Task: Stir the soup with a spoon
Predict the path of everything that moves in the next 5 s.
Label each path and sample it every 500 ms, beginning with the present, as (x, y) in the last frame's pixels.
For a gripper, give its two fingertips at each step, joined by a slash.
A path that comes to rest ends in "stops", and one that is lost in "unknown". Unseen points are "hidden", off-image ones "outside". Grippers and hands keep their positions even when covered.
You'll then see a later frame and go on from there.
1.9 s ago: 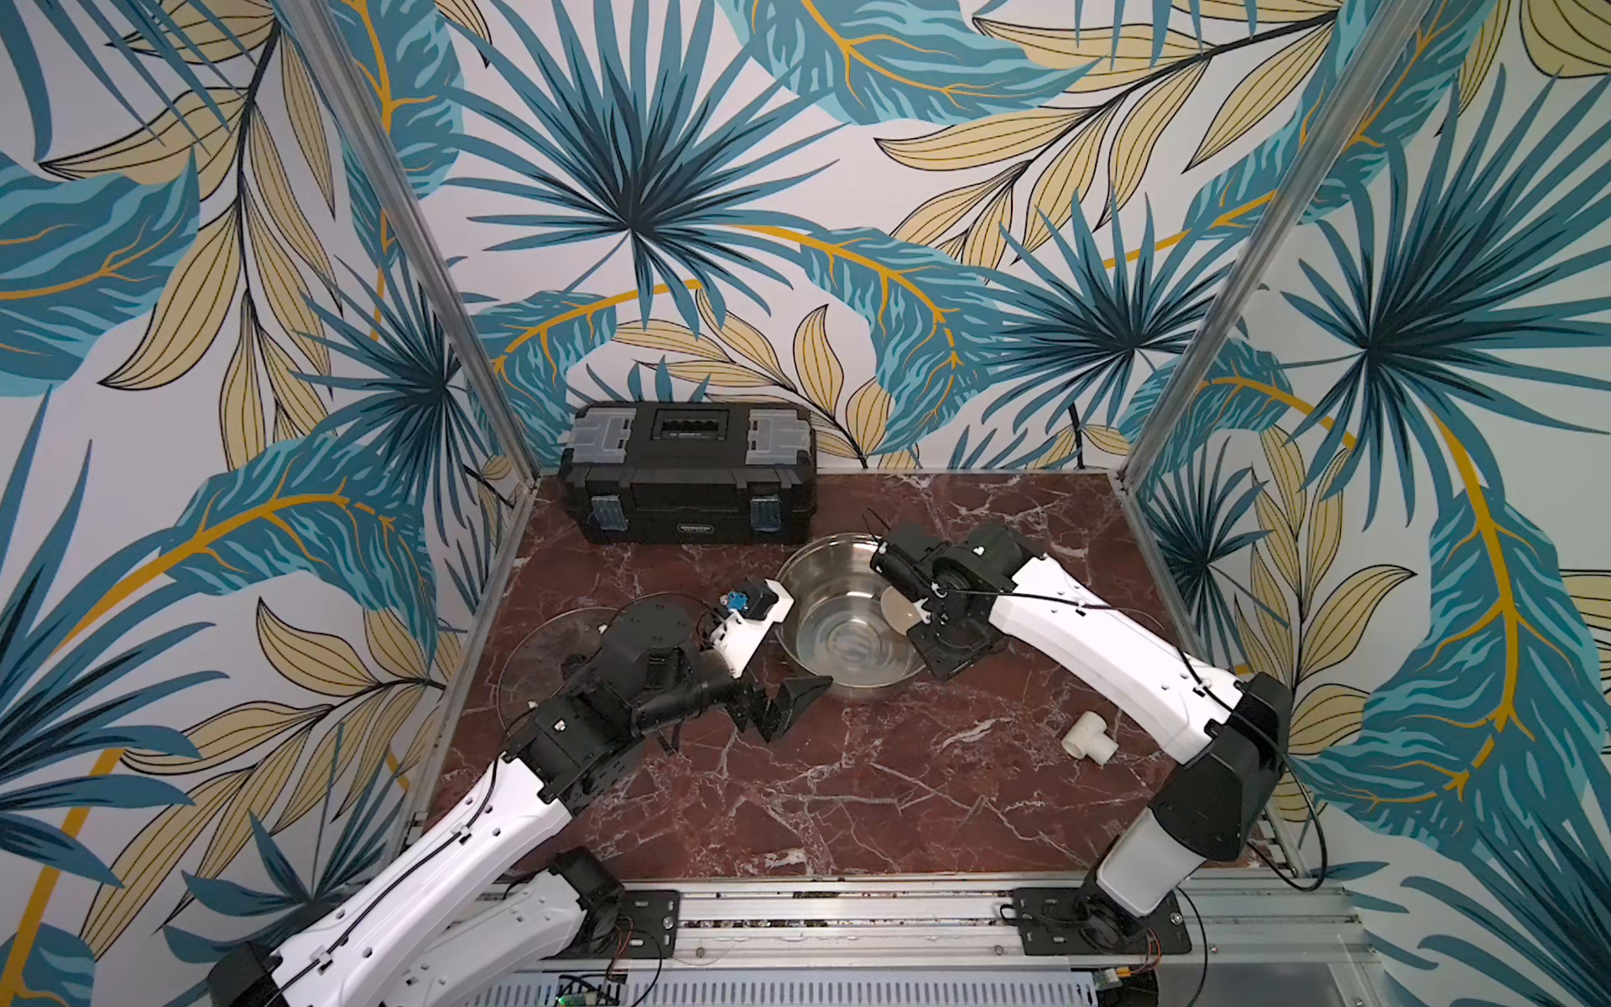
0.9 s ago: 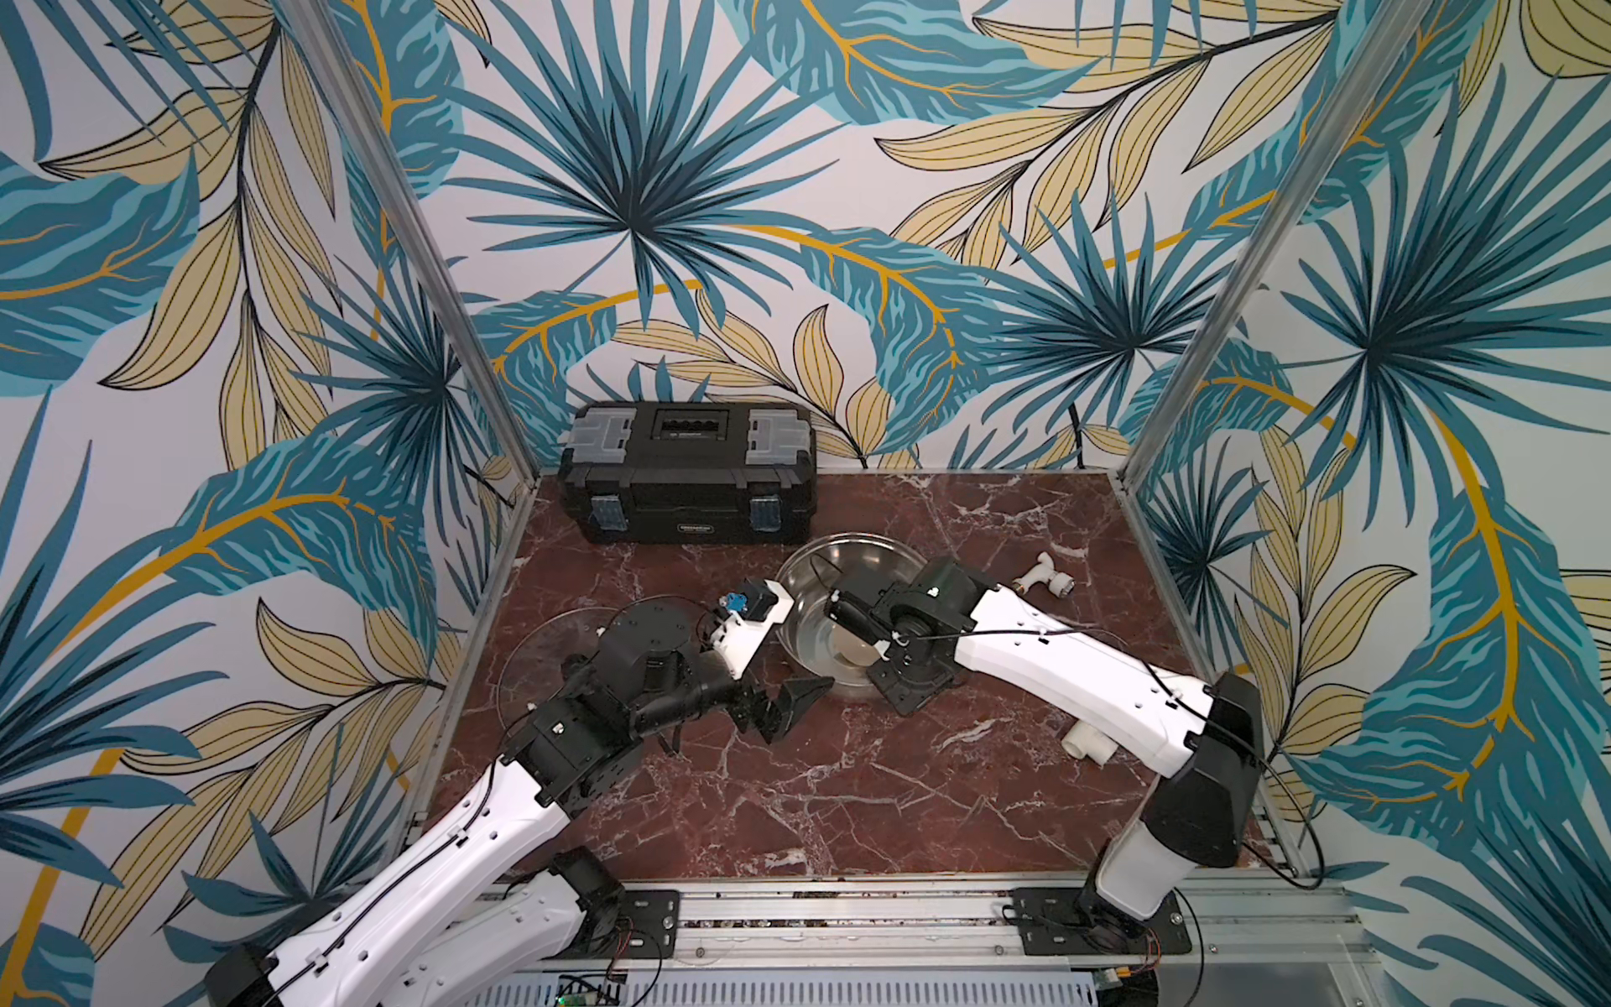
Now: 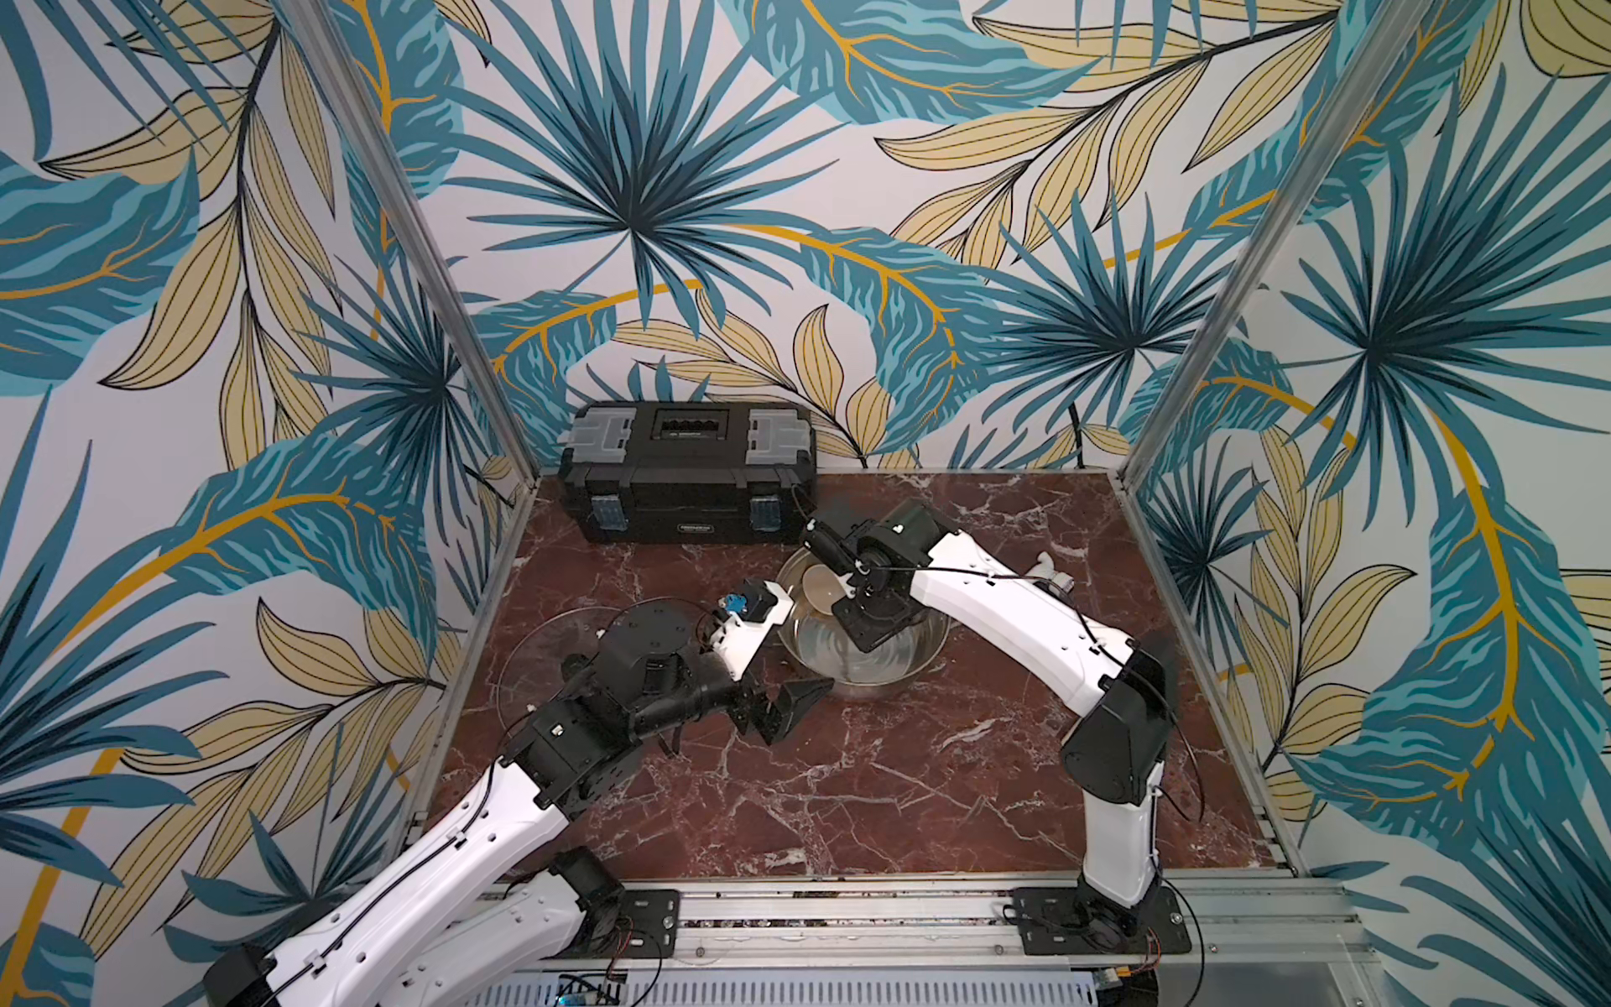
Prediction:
beige ladle spoon: (831, 594) (861, 642) (894, 594) (823, 609) (878, 647) (873, 589) (834, 622) (878, 620) (859, 603) (850, 621) (874, 626)
robot's right gripper: (875, 629)/(878, 627) (913, 683)/(916, 680) (931, 638)/(934, 636) (864, 647)/(867, 645) (931, 688)/(934, 686) (917, 628)/(921, 626) (868, 663)/(871, 661) (935, 681)/(938, 679) (900, 624)/(904, 622) (874, 668)/(877, 666) (949, 675)/(952, 673)

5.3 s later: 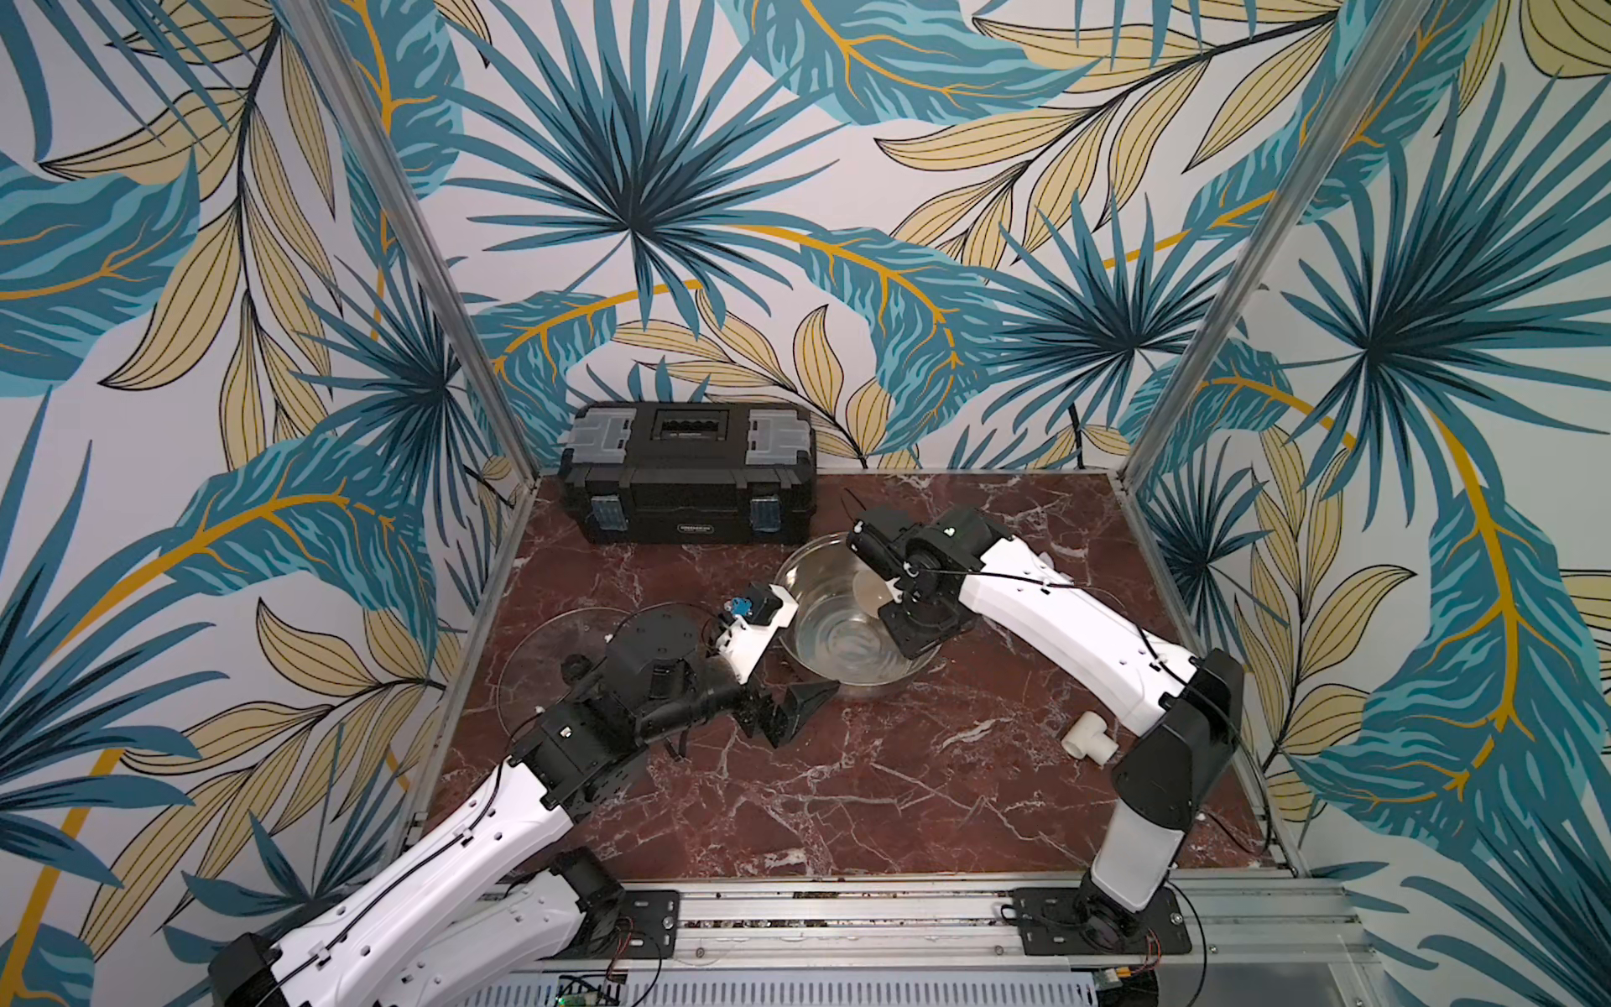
beige ladle spoon: (881, 594) (826, 627) (824, 620) (822, 613) (846, 621) (870, 625) (814, 685) (755, 750) (754, 772) (770, 780) (770, 780)
robot's left gripper: (790, 627)/(837, 686) (790, 629)/(837, 688) (791, 627)/(838, 686) (787, 627)/(835, 686) (784, 627)/(832, 686) (763, 625)/(816, 680) (678, 622)/(748, 659) (646, 640)/(718, 671) (652, 645)/(723, 675) (669, 617)/(742, 653) (569, 563)/(647, 563)
robot's right gripper: (923, 636)/(926, 634) (874, 669)/(877, 667) (941, 677)/(944, 674) (895, 622)/(898, 621) (887, 673)/(890, 671) (924, 658)/(927, 656) (879, 742)/(882, 740) (807, 789)/(809, 788) (812, 784)/(857, 769) (932, 641)/(1001, 621) (1018, 546)/(1090, 550)

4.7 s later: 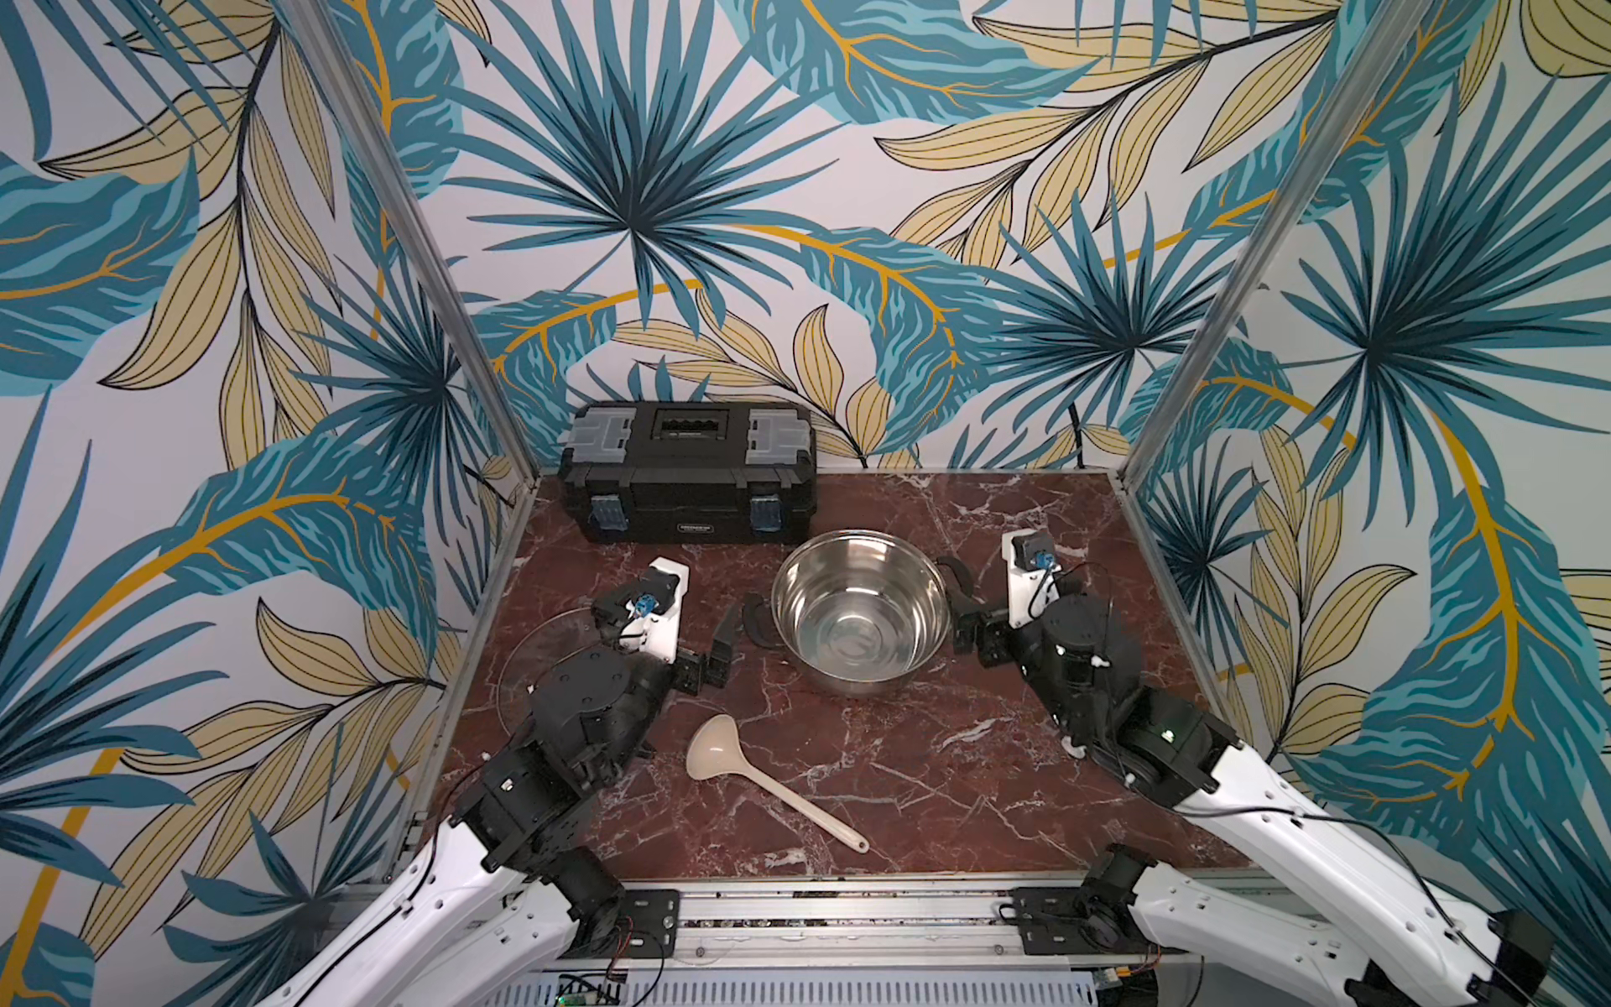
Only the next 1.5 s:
robot's left gripper: (655, 574)/(735, 603) (564, 617)/(634, 613) (600, 597)/(664, 599) (615, 594)/(678, 600)
robot's right gripper: (949, 587)/(1024, 570) (1011, 598)/(1077, 598) stops

